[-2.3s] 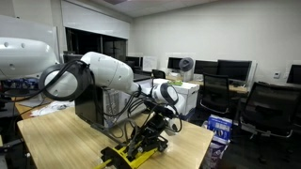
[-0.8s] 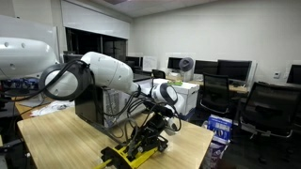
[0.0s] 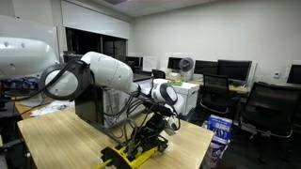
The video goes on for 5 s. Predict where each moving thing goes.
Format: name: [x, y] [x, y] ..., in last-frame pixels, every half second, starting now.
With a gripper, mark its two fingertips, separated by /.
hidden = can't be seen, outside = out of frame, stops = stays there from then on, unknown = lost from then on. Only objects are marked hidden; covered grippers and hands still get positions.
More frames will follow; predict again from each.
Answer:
gripper: [132, 155]/[127, 151] [138, 159]/[129, 153] [146, 162]/[131, 152] [157, 149]/[142, 140] [162, 134]/[148, 127] [153, 106]/[140, 100] [129, 77]/[119, 70] [113, 71]/[106, 63] [103, 77]/[100, 67] [96, 71]/[92, 62] [79, 62]/[75, 57]

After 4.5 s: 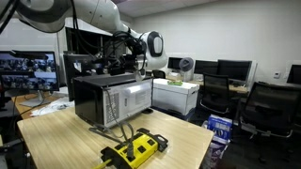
gripper: [95, 70]/[91, 62] [77, 62]/[74, 57] [65, 77]/[62, 74] [50, 100]/[48, 97] [84, 106]/[77, 102] [126, 98]/[117, 93] [136, 107]/[126, 99] [143, 111]/[134, 101] [140, 116]/[138, 105] [134, 122]/[138, 113] [133, 123]/[140, 115]

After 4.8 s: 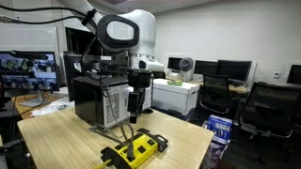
gripper: [133, 123]/[139, 114] [133, 124]/[141, 116] [124, 129]/[133, 120] [116, 135]/[126, 126] [118, 128]/[126, 120] [117, 126]/[125, 118] [112, 133]/[124, 124] [119, 133]/[132, 123] [120, 139]/[134, 127] [124, 144]/[137, 131] [123, 142]/[137, 129]

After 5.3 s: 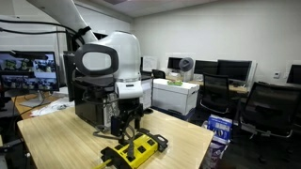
gripper: [122, 143]/[137, 130] [122, 145]/[136, 132] [122, 145]/[136, 132] [120, 140]/[134, 128] [119, 138]/[133, 127] [119, 143]/[135, 131] [119, 147]/[137, 133] [122, 145]/[140, 130] [120, 138]/[133, 123] [117, 141]/[131, 127] [118, 141]/[132, 130]

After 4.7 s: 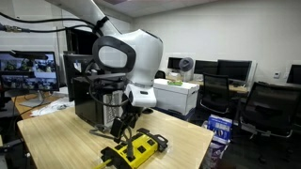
gripper: [117, 141]/[131, 128] [119, 141]/[132, 131] [118, 142]/[132, 131] [119, 144]/[134, 135] [124, 146]/[139, 136] [125, 146]/[140, 136] [128, 146]/[142, 135] [129, 146]/[142, 135] [128, 154]/[144, 142] [131, 149]/[145, 134] [126, 151]/[141, 136]

